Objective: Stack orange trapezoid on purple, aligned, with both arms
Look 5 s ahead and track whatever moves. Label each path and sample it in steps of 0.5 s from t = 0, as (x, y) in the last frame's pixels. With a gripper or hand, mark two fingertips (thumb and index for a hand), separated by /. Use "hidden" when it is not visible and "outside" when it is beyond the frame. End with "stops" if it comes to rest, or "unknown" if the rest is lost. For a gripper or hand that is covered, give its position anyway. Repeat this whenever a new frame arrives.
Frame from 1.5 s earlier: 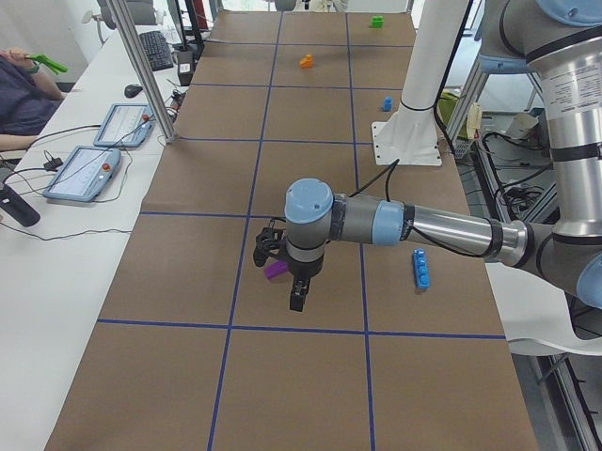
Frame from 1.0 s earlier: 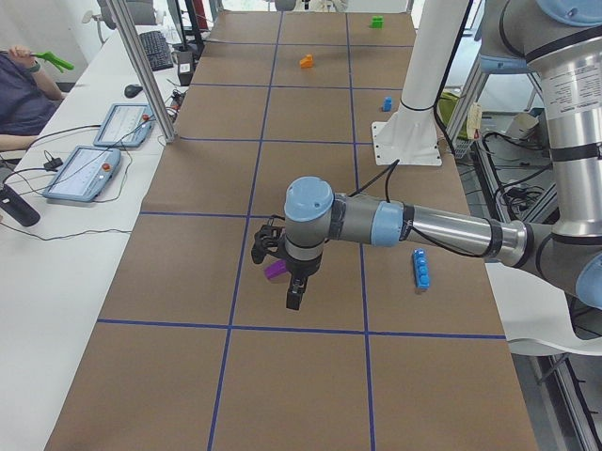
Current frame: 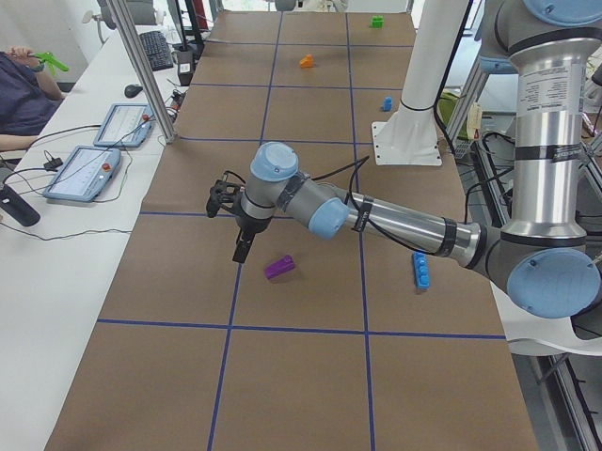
purple trapezoid block: (279, 268) (279, 268) (279, 268) (279, 268) (279, 268) (278, 260) (275, 247) (278, 221) (284, 188) (289, 154) (294, 141)
green-handled reacher tool: (49, 61) (47, 61) (46, 62) (36, 64) (19, 67) (11, 61) (11, 48) (17, 45) (25, 47) (33, 50) (37, 54)
robot's left gripper: (238, 259)/(247, 230) (259, 255)/(260, 229) (282, 265)/(280, 242) (287, 275)/(284, 254) (287, 277)/(284, 257) (284, 272)/(283, 263) (283, 260)/(282, 251) (274, 211)/(275, 203) (285, 168)/(286, 161) (295, 148)/(296, 143) (301, 143)/(302, 137)

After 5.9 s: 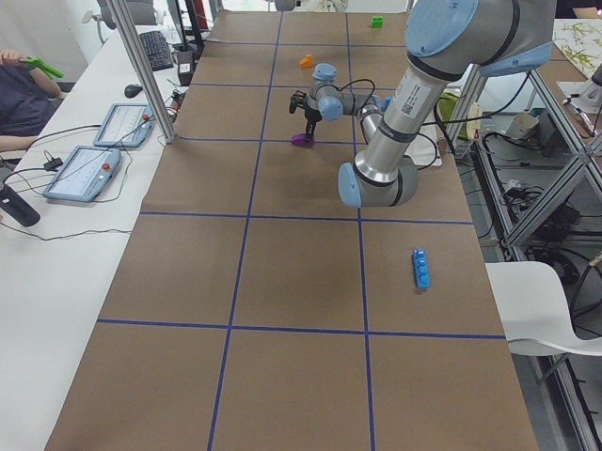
green-handled reacher tool: (39, 66) (33, 67) (26, 68) (17, 70) (9, 72) (18, 71) (30, 68) (38, 66) (37, 64) (35, 61) (37, 57)
robot's left gripper: (307, 142)/(308, 137) (306, 140)/(308, 135) (307, 141)/(308, 135) (306, 140)/(307, 135) (306, 141)/(307, 135) (306, 141)/(308, 134) (304, 141)/(306, 127) (299, 149)/(307, 134) (268, 184)/(284, 168) (247, 239)/(267, 217) (260, 263)/(278, 238)
robot's right gripper: (298, 8)/(295, 0) (298, 8)/(295, 0) (299, 8)/(295, 0) (299, 8)/(295, 0) (299, 8)/(295, 0) (299, 8)/(295, 0) (299, 8)/(296, 1) (299, 9)/(297, 1) (299, 21)/(298, 13) (300, 42)/(299, 34) (303, 53)/(301, 44)

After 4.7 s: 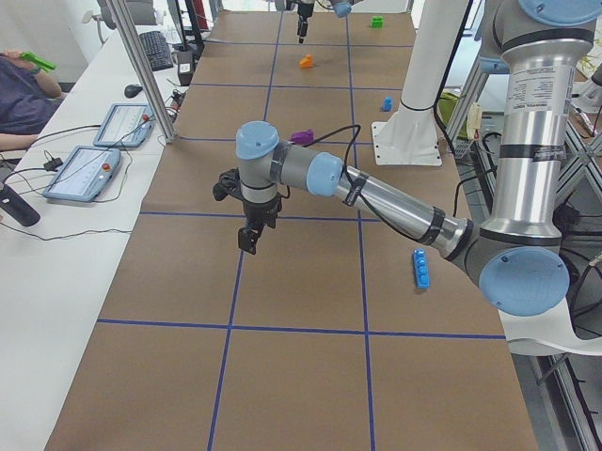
orange trapezoid block: (306, 62) (306, 62) (306, 62) (306, 62) (306, 62) (305, 62) (299, 62) (293, 62) (292, 74) (294, 95) (297, 117)
robot's left gripper: (255, 257)/(274, 233) (261, 263)/(278, 238) (261, 262)/(278, 237) (260, 262)/(278, 237) (260, 261)/(278, 236) (260, 259)/(278, 234) (260, 259)/(278, 235) (261, 261)/(279, 236) (265, 274)/(280, 247) (268, 283)/(283, 255) (270, 285)/(285, 257)
robot's right gripper: (301, 47)/(299, 39) (304, 55)/(303, 47) (306, 60)/(305, 51) (307, 64)/(305, 56) (307, 65)/(306, 59) (307, 65)/(306, 60) (306, 65)/(305, 61) (296, 65)/(295, 62) (290, 72)/(289, 69) (292, 104)/(293, 101) (297, 122)/(298, 118)

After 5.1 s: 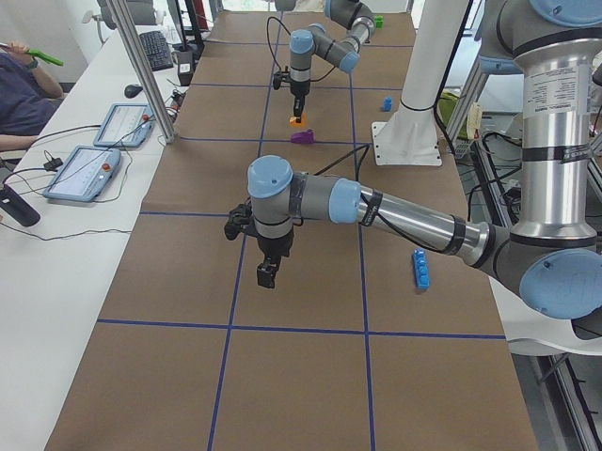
orange trapezoid block: (297, 121) (300, 124) (303, 126) (306, 128) stops
robot's right gripper: (298, 123)/(299, 119) (306, 128)/(307, 123) (306, 129)/(307, 124) (306, 130)/(307, 125) (306, 131)/(306, 126) (309, 133)/(309, 128) (308, 133)/(308, 128) (307, 135)/(308, 122) stops

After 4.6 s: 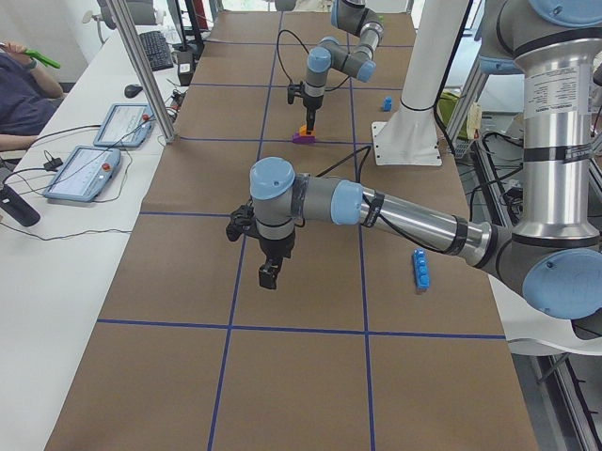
robot's left gripper: (272, 287)/(286, 258) (274, 291)/(287, 263) (271, 313)/(285, 284) (268, 320)/(282, 290) (277, 318)/(289, 287) (283, 322)/(294, 291) stops

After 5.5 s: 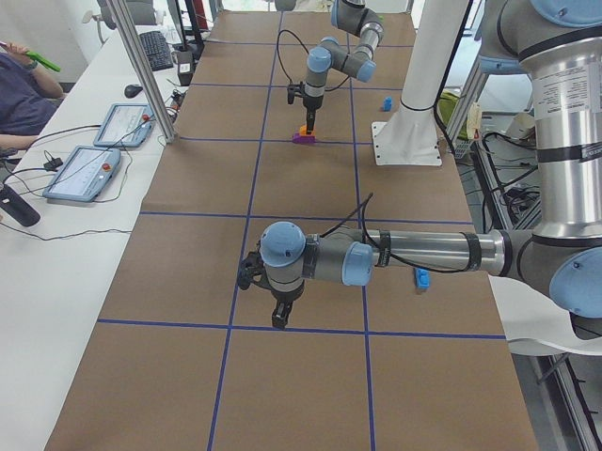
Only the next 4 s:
green-handled reacher tool: (38, 59) (38, 59) (38, 58) (36, 58) (28, 63) (26, 66) (37, 68) (61, 64) (85, 59)
hand on the left: outside outside outside outside outside (19, 83)/(36, 83) (35, 85)/(46, 85) (57, 81)/(68, 82) (80, 76)/(91, 78)
hand on the right: (15, 51)/(8, 45) (14, 50)/(7, 45) (14, 50)/(6, 45) (14, 50)/(6, 45) (16, 49)/(9, 44) (22, 51)/(17, 47) (39, 61)/(34, 58) (67, 51)/(67, 48) (96, 38)/(101, 35)
robot's left gripper: (284, 321)/(295, 289) (283, 319)/(294, 288) (283, 319)/(294, 288) (283, 320)/(295, 289) (290, 325)/(301, 293) (300, 328)/(310, 296) (305, 332)/(313, 300) (308, 336)/(315, 303) (311, 342)/(318, 309)

